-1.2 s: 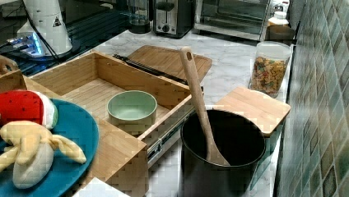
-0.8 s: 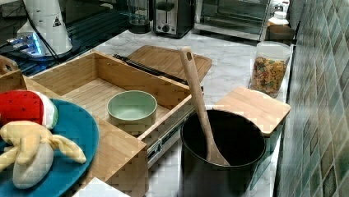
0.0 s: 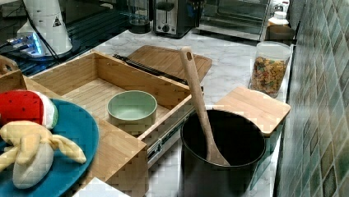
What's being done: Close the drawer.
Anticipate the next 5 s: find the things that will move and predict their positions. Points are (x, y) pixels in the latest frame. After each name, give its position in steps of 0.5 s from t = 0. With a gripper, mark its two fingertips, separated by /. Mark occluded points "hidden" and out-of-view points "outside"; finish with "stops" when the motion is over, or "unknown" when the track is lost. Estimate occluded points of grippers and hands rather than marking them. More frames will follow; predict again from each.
wooden drawer with black handle: (113, 100) (113, 100) (113, 100) (110, 102) (103, 106) (85, 117) (57, 134) (44, 143) (36, 149) stops
light green bowl: (132, 112) (132, 112) (132, 112) (128, 114) (122, 118) hidden hidden hidden hidden hidden hidden
robot gripper: (195, 27)/(198, 28) (185, 48)/(188, 49) (176, 69)/(179, 70) (168, 80)/(171, 81) (162, 84)/(165, 85) (146, 93)/(150, 94) (125, 105)/(129, 107) (114, 113)/(118, 114) (107, 117)/(111, 119) stops

